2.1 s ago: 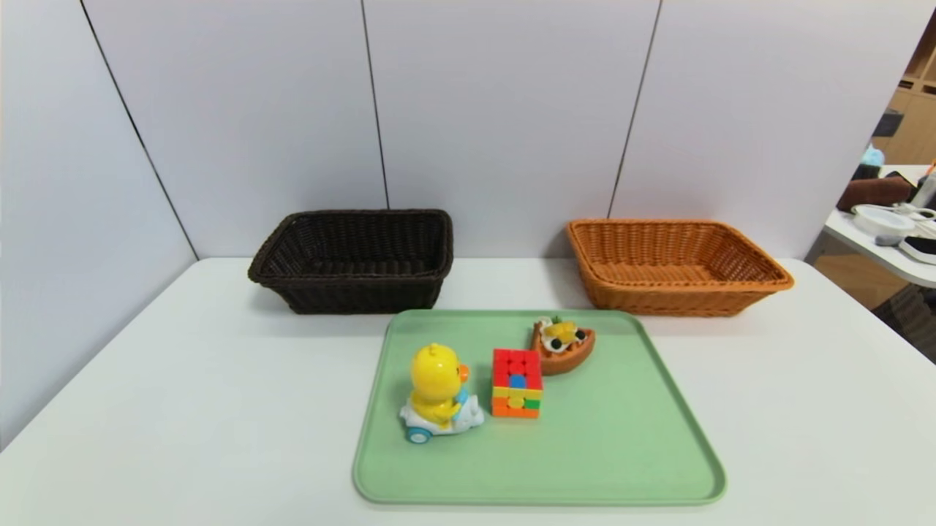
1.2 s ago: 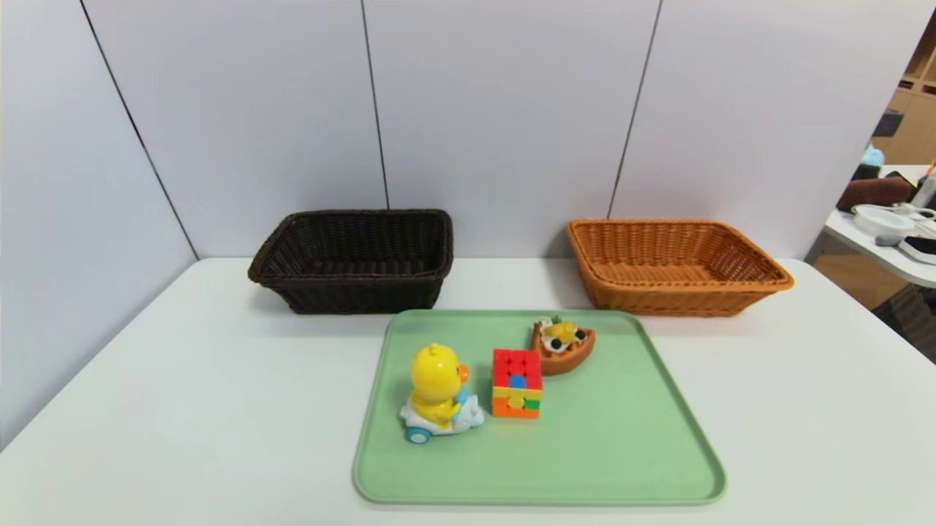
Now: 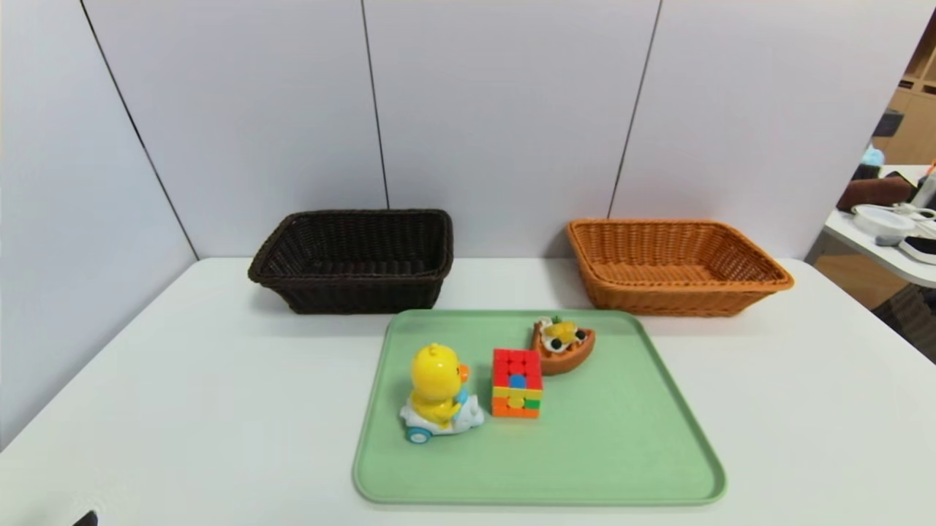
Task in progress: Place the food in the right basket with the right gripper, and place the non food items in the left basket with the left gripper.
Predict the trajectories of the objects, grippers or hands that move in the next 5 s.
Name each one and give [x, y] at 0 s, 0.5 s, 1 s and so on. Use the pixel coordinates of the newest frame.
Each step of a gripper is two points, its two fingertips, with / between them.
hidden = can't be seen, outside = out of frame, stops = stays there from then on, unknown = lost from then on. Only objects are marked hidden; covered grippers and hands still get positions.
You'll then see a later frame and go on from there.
robot's left gripper: outside/[77, 501] [77, 362]/[161, 384] [168, 348]/[234, 370] [240, 340]/[297, 368] [290, 359]/[340, 402] [334, 356]/[364, 427] [367, 357]/[382, 433] [395, 356]/[406, 426] [433, 358]/[445, 430] [454, 359]/[466, 433] [470, 371]/[481, 445]
robot's right gripper: outside [919, 461]/outside [845, 423]/[926, 407] [808, 410]/[879, 392] [787, 428]/[850, 401] [785, 434]/[848, 406] [791, 435]/[854, 406] [793, 440]/[856, 411] [800, 438]/[864, 408] [803, 448]/[867, 417] [806, 454]/[870, 422]

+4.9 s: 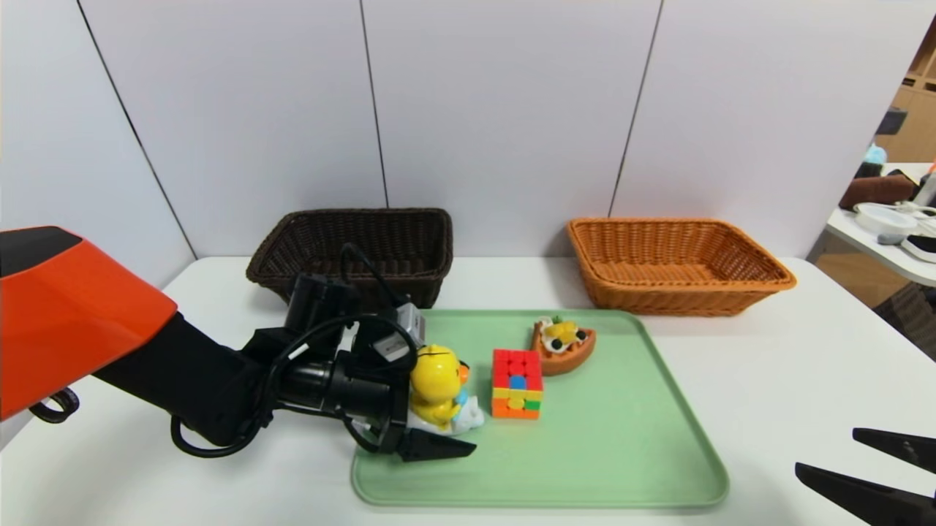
yellow duck toy on scooter: [439, 396] [443, 396] [456, 396] [452, 386] [436, 361] [400, 301] [360, 228] [345, 209] [344, 210] stops
robot's left gripper: [469, 367]/[480, 442] [472, 376]/[482, 445] [476, 389]/[481, 422] [475, 385]/[480, 418] [463, 360]/[469, 392] [428, 298]/[437, 325] [384, 223]/[396, 241] [363, 201]/[376, 213] [354, 204]/[367, 213] [352, 211]/[367, 218] [351, 219]/[366, 225]
robot's right gripper: [804, 453]/[868, 421] [810, 458]/[874, 425] [811, 459]/[875, 426] [810, 462]/[874, 429] [813, 463]/[878, 430] [816, 461]/[880, 427] [822, 466]/[886, 430] [821, 475]/[885, 439] [821, 487]/[885, 450] [820, 493]/[885, 456] [819, 496]/[884, 459]

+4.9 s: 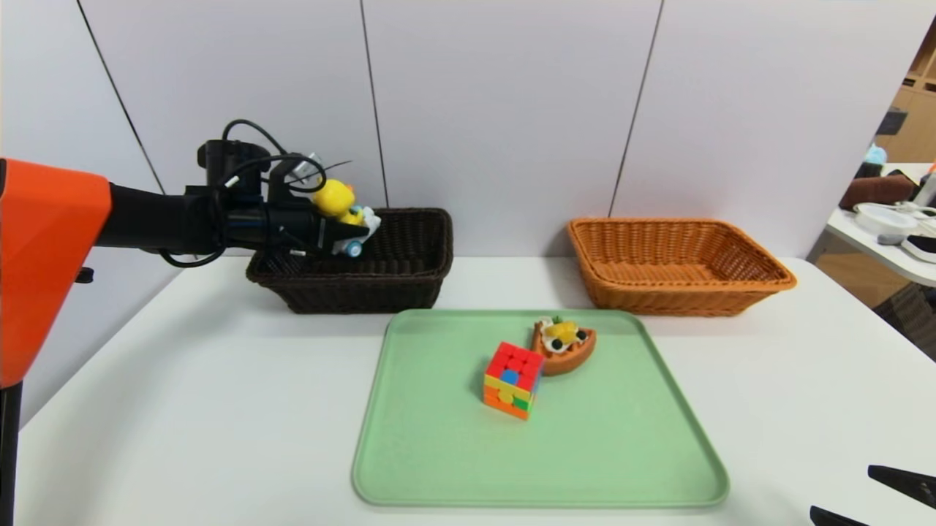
yellow duck toy on scooter: [344, 216] [353, 227] [362, 237] [369, 244] [371, 244] [373, 244] [373, 244] hidden [373, 244] stops
robot's left gripper: [352, 216]/[367, 222] [351, 231]/[366, 239] [349, 235]/[369, 245] [341, 220]/[371, 234] [333, 200]/[370, 217] [429, 254]/[466, 301] [498, 308]/[525, 386] [520, 325]/[535, 405] [528, 327]/[538, 403] [521, 335]/[522, 409] [521, 336]/[520, 407]
robot's right gripper: [819, 495]/[884, 459] [819, 497]/[884, 461] [819, 497]/[884, 461] [819, 497]/[884, 460] [821, 496]/[885, 460] [823, 493]/[888, 456] [824, 494]/[889, 456] [827, 503]/[892, 465] [825, 516]/[890, 477] [824, 522]/[889, 483] outside/[889, 488]

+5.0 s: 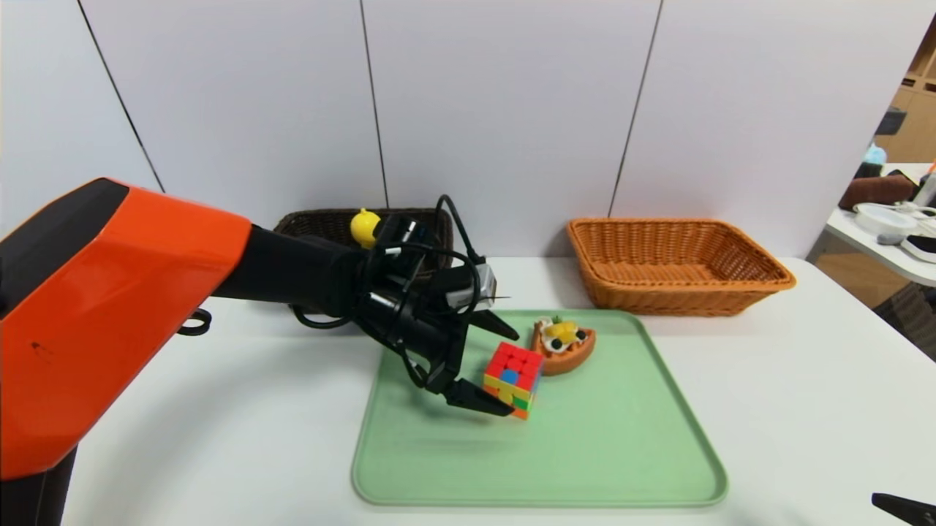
Rubik's cube: [513, 380] [513, 380] [513, 380] [513, 380] [506, 372] [468, 333] [411, 271] [347, 223] [305, 222] [304, 232] [315, 241]
robot's left gripper: [521, 336]/[520, 407] [526, 346]/[523, 416] [527, 354]/[524, 422] [528, 365]/[526, 406] [526, 360]/[525, 399] [489, 321]/[489, 360] [423, 254]/[432, 282] [353, 205]/[372, 220] [286, 209]/[312, 218] [292, 222]/[320, 225] [311, 232]/[338, 236]

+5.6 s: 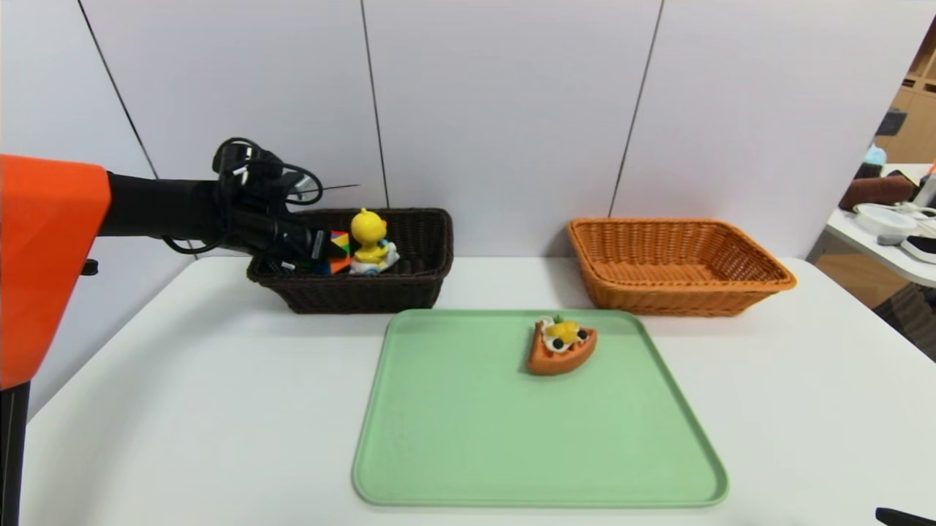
Rubik's cube: [329, 253] [331, 253] [330, 257] [322, 270] [322, 270] hidden [322, 270] stops
robot's left gripper: [317, 243]/[344, 246] [320, 246]/[347, 249] [318, 244]/[347, 247] [308, 234]/[349, 239] [305, 214]/[355, 222] [368, 274]/[419, 300] [411, 325]/[453, 381] [424, 344]/[466, 402] [430, 339]/[473, 393] stops
robot's right gripper: outside/[893, 503] outside/[894, 503] outside/[895, 503] outside/[897, 504] outside/[899, 500] outside/[901, 497] [833, 509]/[896, 470] [772, 415]/[832, 388] [665, 349]/[719, 324] [588, 323]/[644, 299] [551, 321]/[614, 302]

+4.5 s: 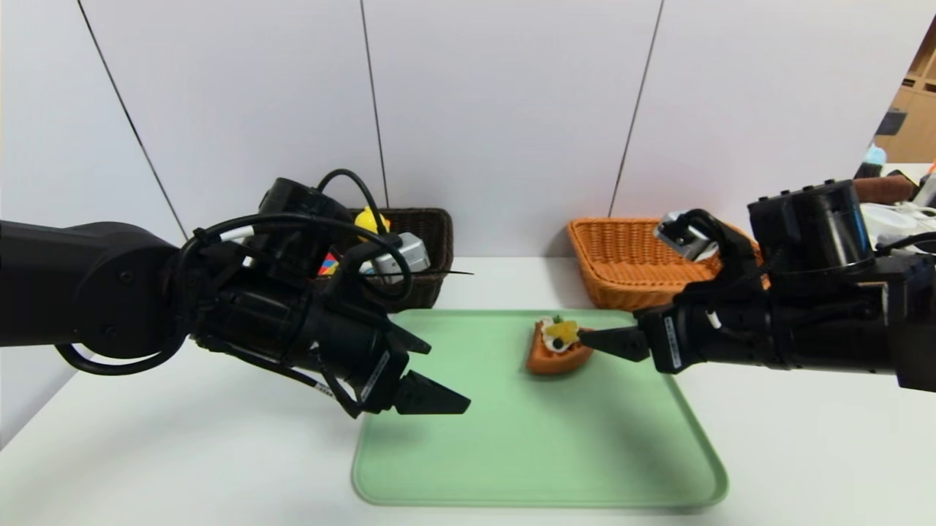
fruit-topped waffle slice: [562, 346] [562, 346] [562, 346] [562, 346] [562, 346] [562, 346] [562, 346] [559, 346] [560, 336] [573, 295] [605, 244]
robot's right gripper: [591, 324]/[647, 300] [553, 320]/[615, 301] [542, 319]/[609, 305] [537, 316]/[608, 314] [524, 316]/[595, 324] [527, 324]/[598, 331] [530, 331]/[601, 338] [539, 332]/[586, 336] [546, 325]/[580, 328] [555, 285]/[591, 289] [602, 212]/[641, 219]

